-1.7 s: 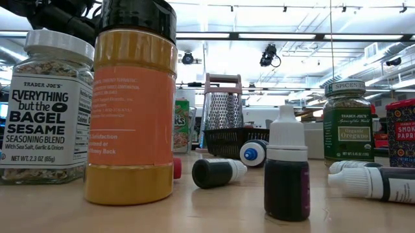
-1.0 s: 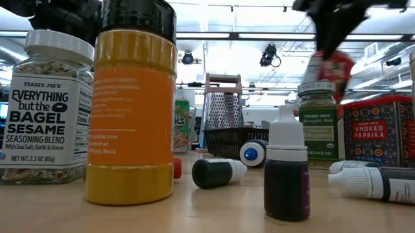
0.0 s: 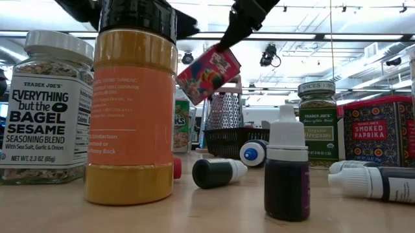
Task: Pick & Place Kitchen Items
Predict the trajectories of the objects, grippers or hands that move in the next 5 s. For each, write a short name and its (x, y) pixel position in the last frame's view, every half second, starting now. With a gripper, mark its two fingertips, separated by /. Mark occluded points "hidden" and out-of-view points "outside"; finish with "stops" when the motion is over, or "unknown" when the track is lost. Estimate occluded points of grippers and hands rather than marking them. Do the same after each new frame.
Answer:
red Froot Loops cereal box: (208, 74) (208, 75) (208, 76) (188, 51) (168, 26) (152, 5) hidden hidden hidden hidden hidden
robot's left gripper: (198, 36)/(196, 28) (209, 62)/(210, 58) (205, 65)/(207, 62) (204, 68)/(205, 65) (192, 33)/(193, 28) (143, 4)/outside (131, 71)/(131, 68) (125, 92)/(126, 90) (122, 97)/(125, 93) (122, 97)/(125, 93) (128, 78)/(132, 74)
robot's right gripper: (217, 50)/(217, 50) (217, 51)/(217, 51) (216, 50)/(216, 50) (213, 47)/(212, 46) (224, 26)/(225, 24) (239, 23)/(240, 26) (232, 28)/(232, 31) stops

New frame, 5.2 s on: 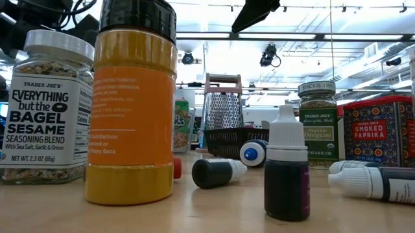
green Apple Jacks cereal box: (172, 126) (172, 126) (172, 126) (172, 126) (172, 126) (172, 126) (161, 125) hidden hidden hidden hidden
clear plastic bin: (133, 126) (133, 126) (133, 126) (133, 126) (133, 126) (133, 126) (121, 126) (117, 125) stops
robot's left gripper: (128, 78)/(132, 73) (134, 60)/(136, 56) (138, 83)/(138, 83) (136, 90)/(136, 90) (131, 88)/(131, 88) (141, 101)/(141, 101) (119, 96)/(119, 96) (108, 90)/(108, 90) (116, 79)/(116, 79) (138, 57)/(139, 55) (138, 58)/(139, 56)
robot's right gripper: (233, 29)/(233, 32) (230, 26)/(230, 29) (224, 24)/(224, 27) (222, 29)/(222, 30) (222, 29)/(222, 30) (222, 28)/(222, 30) (222, 28)/(221, 29) (222, 27)/(221, 29) (222, 27)/(221, 29) (238, 37)/(237, 44) (279, 53)/(274, 62)

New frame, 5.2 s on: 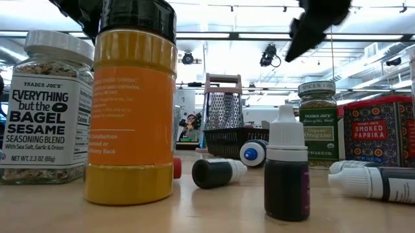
green-labelled oregano jar: (318, 125) (318, 125) (318, 125) (318, 125) (318, 125) (298, 109) (279, 74) (282, 89) (287, 115) hidden hidden
robot's left gripper: (138, 58)/(139, 56) (139, 57)/(140, 55) (139, 57)/(140, 55) (139, 57)/(140, 55) (135, 67)/(137, 65) (144, 50)/(143, 46) (146, 48)/(144, 44) (146, 48)/(144, 44) (146, 48)/(145, 45) (149, 43)/(148, 39) (149, 43)/(148, 39)
robot's right gripper: (291, 55)/(287, 63) (300, 79)/(291, 86) (273, 67)/(268, 72) (295, 69)/(281, 80) (305, 94)/(292, 102) (292, 88)/(284, 95) (263, 47)/(262, 57) (281, 75)/(286, 76) (275, 102)/(278, 103) (274, 120)/(276, 119) (273, 122)/(275, 119)

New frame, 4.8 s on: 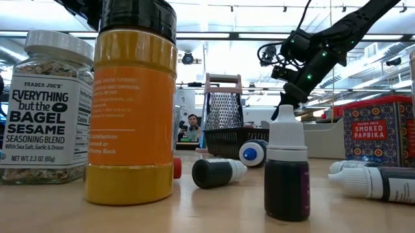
orange turmeric jar with black lid: (133, 100) (133, 100) (133, 100) (133, 100) (133, 100) (133, 100) (133, 100) (133, 100) (133, 100) (133, 100) (146, 66)
robot's right gripper: (272, 120)/(274, 119) (271, 111)/(274, 109) (273, 57)/(271, 71) (281, 7)/(274, 30) outside/(277, 12) outside outside outside/(129, 31) outside/(131, 45) (140, 1)/(119, 71) (134, 8)/(118, 57)

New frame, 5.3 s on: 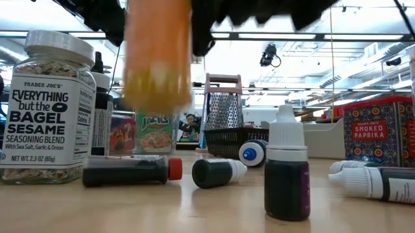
orange turmeric jar with black lid: (158, 31) (241, 62) (309, 93) (311, 121) (310, 127) (313, 129) (315, 131) stops
robot's left gripper: (147, 43)/(145, 39) (147, 43)/(145, 39) (147, 44)/(144, 40) (147, 43)/(145, 39) (147, 43)/(145, 39) (147, 43)/(145, 39) (147, 43)/(145, 39) (145, 41)/(143, 36) (108, 0)/outside outside (73, 39)/(37, 15)
robot's right gripper: outside/(146, 5) outside/(258, 0) (296, 77)/(303, 78) (296, 101)/(305, 101) (297, 108)/(308, 110) (297, 111)/(310, 115) (282, 76)/(288, 87) (275, 9)/(269, 28) (278, 4)/(268, 26) (271, 23)/(262, 42) (261, 30)/(252, 49)

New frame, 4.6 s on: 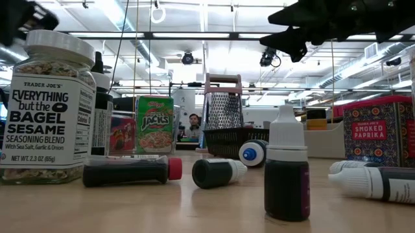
bagel sesame seasoning jar: (50, 108) (55, 108) (61, 108) (61, 109) (70, 99) (81, 86) (137, 29) (221, 33) (227, 47) (219, 50) (221, 41)
dark bottle with red cap: (132, 171) (132, 171) (132, 171) (132, 171) (135, 172) (138, 174) (140, 187) (142, 213) (162, 232) hidden hidden
black dropper bottle with white cap: (134, 166) (134, 166) (134, 166) (134, 166) (135, 166) (136, 166) (143, 167) stops
robot's left gripper: (10, 49)/outside (85, 36)/(52, 9) (99, 68)/(48, 34) (103, 61)/(48, 33) (96, 80)/(40, 58) (100, 83)/(64, 64) outside (217, 21)/(217, 6) (223, 31)/(225, 23) (223, 34)/(225, 27) (225, 27)/(228, 19)
robot's right gripper: (268, 20)/(259, 41) (260, 32)/(252, 51) (260, 30)/(251, 50) (260, 30)/(251, 50) (260, 30)/(251, 50) (260, 30)/(251, 50) (260, 30)/(251, 50) (264, 12)/(253, 37) (232, 20)/(229, 36) (215, 25)/(219, 37) (217, 31)/(219, 44)

